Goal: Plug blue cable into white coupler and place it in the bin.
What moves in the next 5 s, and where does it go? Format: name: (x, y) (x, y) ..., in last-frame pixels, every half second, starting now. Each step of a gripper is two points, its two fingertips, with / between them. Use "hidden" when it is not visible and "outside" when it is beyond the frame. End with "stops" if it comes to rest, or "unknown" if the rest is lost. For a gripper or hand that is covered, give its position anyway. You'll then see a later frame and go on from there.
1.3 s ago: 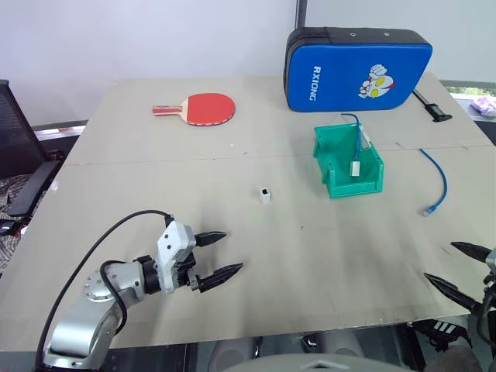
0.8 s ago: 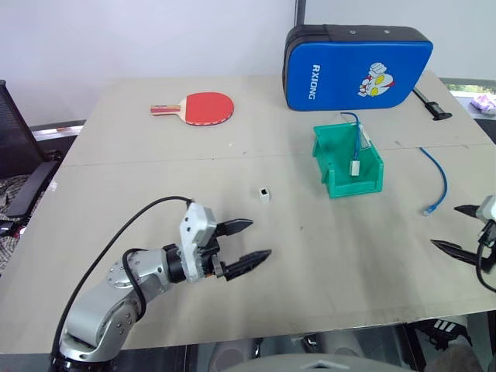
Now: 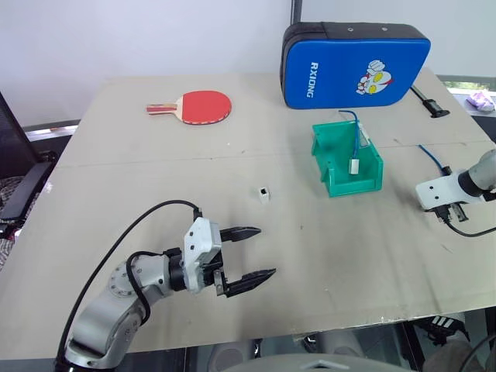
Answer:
blue network cable: (443, 178) (391, 206) (346, 223) (349, 226) (347, 223) (346, 211) (354, 203) (365, 199) (371, 196) (373, 196) (356, 175)
white coupler: (266, 195) (266, 195) (266, 195) (266, 195) (266, 195) (266, 195) (266, 195) (266, 195) (266, 195) (270, 195) (289, 211)
left gripper: (261, 230)/(277, 270) (262, 224)/(277, 261) (273, 218)/(286, 253) (292, 219)/(300, 246) (301, 228)/(304, 233) (306, 222)/(309, 226) (313, 219)/(315, 222) (297, 215)/(301, 223) (255, 195)/(264, 211) (268, 192)/(273, 201) (291, 209)/(293, 218)
right gripper: (429, 203)/(425, 210) (349, 216)/(349, 227) (310, 227)/(310, 249) (352, 238)/(343, 270) (368, 247)/(350, 275) (338, 225)/(322, 241) (322, 211)/(312, 218) (321, 206)/(317, 209) (326, 203)/(322, 207) (327, 203)/(324, 206) (311, 201)/(307, 206)

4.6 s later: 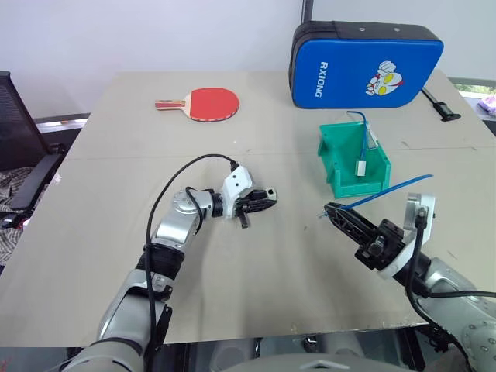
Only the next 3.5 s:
blue network cable: (374, 196) (352, 170) (327, 169) (324, 166) (349, 146) (386, 109) (370, 130) (367, 144)
white coupler: (271, 195) (293, 215) (296, 224) (298, 221) (307, 197) (322, 159) (347, 169) (354, 177)
left gripper: (274, 193)/(277, 201) (295, 213)/(298, 222) (299, 223)/(300, 232) (296, 221)/(299, 232) (283, 211)/(291, 232) (264, 196)/(281, 225) (258, 186)/(278, 212) (253, 196)/(273, 222)
right gripper: (328, 203)/(324, 206) (307, 200)/(303, 206) (300, 207)/(298, 215) (297, 206)/(296, 214) (311, 181)/(308, 188) (336, 139)/(332, 144) (348, 145)/(346, 150) (399, 148)/(377, 175)

